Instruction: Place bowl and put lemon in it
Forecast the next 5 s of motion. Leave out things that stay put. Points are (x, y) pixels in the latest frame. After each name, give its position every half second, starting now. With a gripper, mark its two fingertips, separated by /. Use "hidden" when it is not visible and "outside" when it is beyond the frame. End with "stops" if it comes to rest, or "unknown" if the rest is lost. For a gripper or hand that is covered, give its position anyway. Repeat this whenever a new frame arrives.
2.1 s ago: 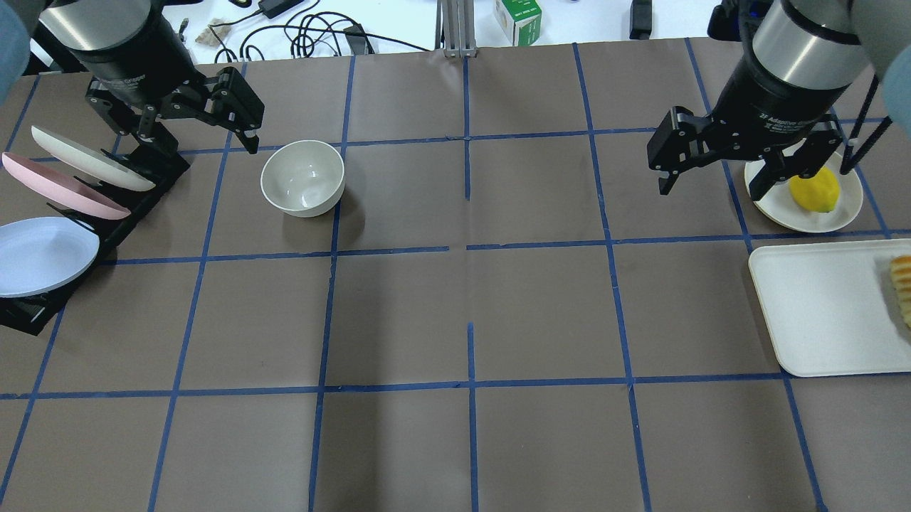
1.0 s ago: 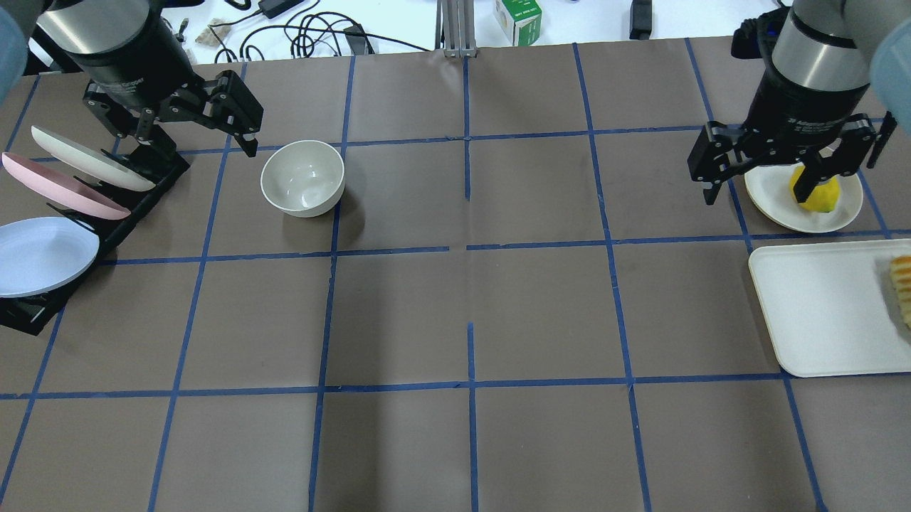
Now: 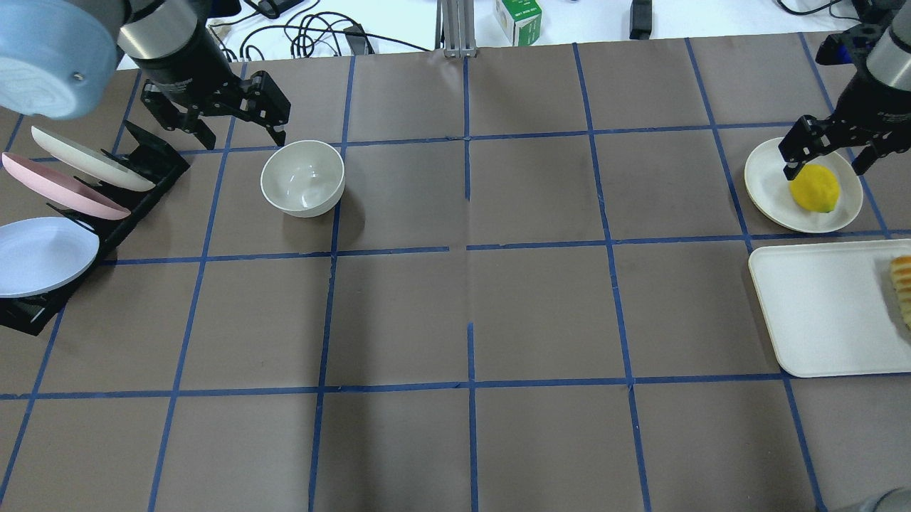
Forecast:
white bowl: (303, 179) (303, 179) (303, 179) (307, 173) (311, 167) (318, 161) (423, 179) (465, 208) (467, 222) stops
yellow lemon: (814, 188) (814, 188) (815, 188) (819, 186) (823, 185) (826, 183) (807, 178) (762, 173) (699, 170) (631, 173) (564, 180)
robot's left gripper: (216, 145)/(280, 141) (241, 145)/(293, 141) (236, 162)/(282, 158) (249, 183)/(289, 179) (267, 186)/(276, 185) (286, 170)/(286, 170) (385, 190)/(385, 190) (429, 221)/(429, 221) (428, 232)/(428, 232) (394, 212)/(429, 206) (304, 174)/(364, 172)
robot's right gripper: (791, 174)/(855, 170) (801, 182)/(856, 172) (795, 189)/(844, 177) (793, 197)/(840, 184) (802, 196)/(833, 187) (811, 188)/(843, 181) (789, 182)/(823, 178) (742, 177)/(779, 175) (682, 171)/(720, 172) (609, 177)/(647, 177) (546, 181)/(583, 184)

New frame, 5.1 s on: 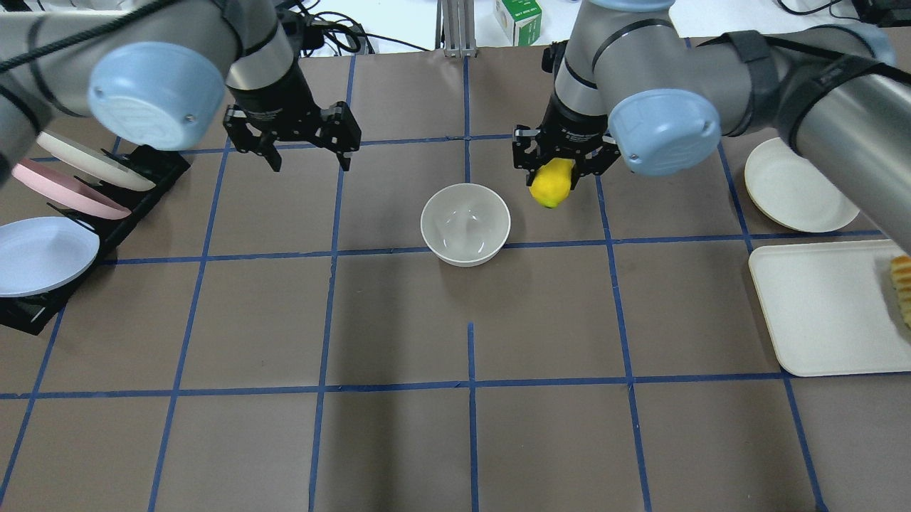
yellow lemon: (551, 182) (499, 203) (465, 220) (465, 230) stops
robot's left gripper: (282, 167)/(344, 166) (223, 158)/(292, 161) (218, 157)/(287, 159) (214, 155)/(285, 157) (215, 156)/(285, 157) (205, 151)/(278, 150) (186, 153)/(260, 149) stops
robot's right gripper: (530, 183)/(567, 186) (465, 204)/(499, 210) (451, 219)/(483, 225) (452, 231)/(483, 237) (452, 234)/(484, 240) (447, 207)/(497, 218) (520, 164)/(581, 170) (605, 169)/(679, 174) (620, 180)/(697, 183) stops

